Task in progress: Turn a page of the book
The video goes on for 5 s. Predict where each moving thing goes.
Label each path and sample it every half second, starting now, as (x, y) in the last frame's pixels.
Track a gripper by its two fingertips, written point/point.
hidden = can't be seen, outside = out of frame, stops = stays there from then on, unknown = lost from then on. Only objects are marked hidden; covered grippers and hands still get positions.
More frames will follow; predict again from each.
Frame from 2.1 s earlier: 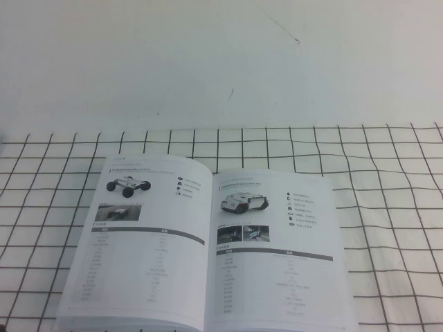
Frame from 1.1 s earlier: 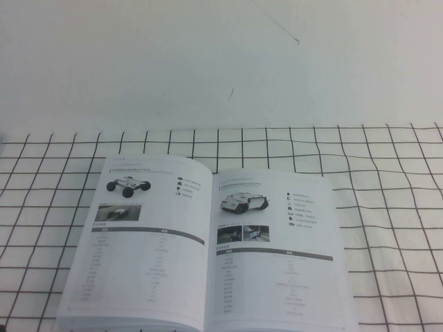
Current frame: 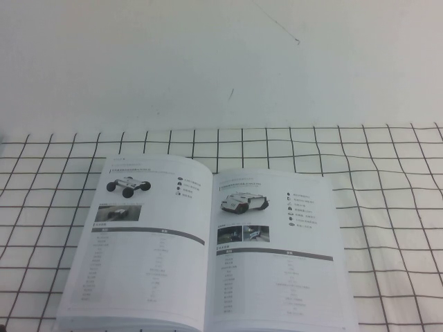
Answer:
robot's left gripper: outside outside outside outside outside outside (123, 212)/(123, 212) (172, 242)/(172, 242) (166, 262)/(166, 262) (166, 267)/(167, 267) (167, 266)/(167, 266)
robot's right gripper: outside outside outside outside outside outside outside (422, 267)/(422, 267) (339, 261)/(353, 254) (315, 260)/(336, 254) (319, 265)/(341, 261)

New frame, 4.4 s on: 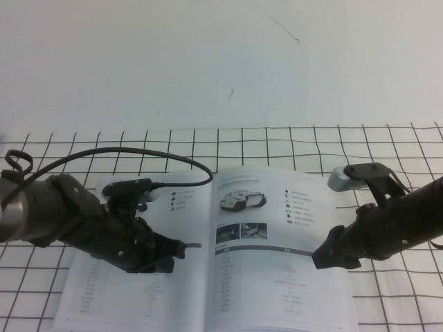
printed book page: (276, 248) (273, 245) (270, 243) (278, 249) (278, 248) (276, 247) (278, 247) (273, 242) (269, 238) (259, 228) (252, 218)
robot's right gripper: (317, 261)/(337, 255) (320, 263)/(342, 259) (304, 259)/(325, 259) (280, 239)/(298, 242) (323, 270)/(344, 264) (318, 272)/(340, 269) (292, 251)/(311, 251) (327, 271)/(349, 267) (305, 259)/(326, 259) (285, 241)/(304, 244) (263, 223)/(278, 228)

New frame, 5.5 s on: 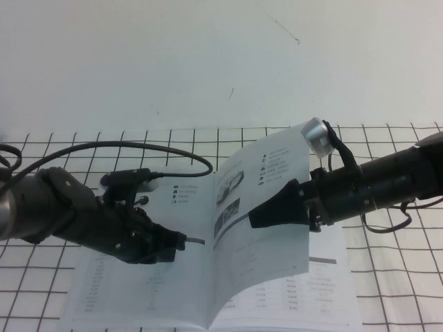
printed book page: (262, 216) (248, 212) (246, 211) (240, 206) (205, 198) (178, 209) (164, 222) (150, 236) (144, 245) (155, 239) (153, 239)
robot's left gripper: (170, 254)/(170, 254) (175, 229)/(175, 229) (253, 303)/(253, 303) (284, 305)/(284, 305) (244, 270)/(244, 271) (206, 268)/(206, 268) (191, 264)/(191, 264) (193, 293)/(193, 292) (187, 306)/(187, 306) (207, 274)/(207, 274) (176, 259)/(176, 259)
robot's right gripper: (253, 219)/(262, 224) (244, 180)/(252, 185) (242, 181)/(250, 187) (225, 189)/(233, 194) (225, 187)/(233, 192) (251, 211)/(260, 207) (289, 225)/(289, 225) (292, 246)/(292, 246) (297, 242)/(297, 242) (306, 240)/(306, 240) (309, 252)/(309, 252)

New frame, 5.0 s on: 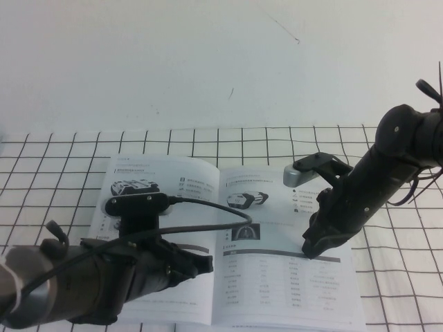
robot's left gripper: (176, 259)/(176, 259) (189, 265)/(189, 265) (190, 165)/(191, 165) (168, 202)/(168, 202) (164, 206)/(164, 206) (161, 201)/(162, 202) (145, 182)/(145, 183) outside outside outside outside
robot's right gripper: (309, 252)/(309, 252) (313, 245)/(313, 245) (407, 111)/(407, 111) outside outside outside outside outside stops

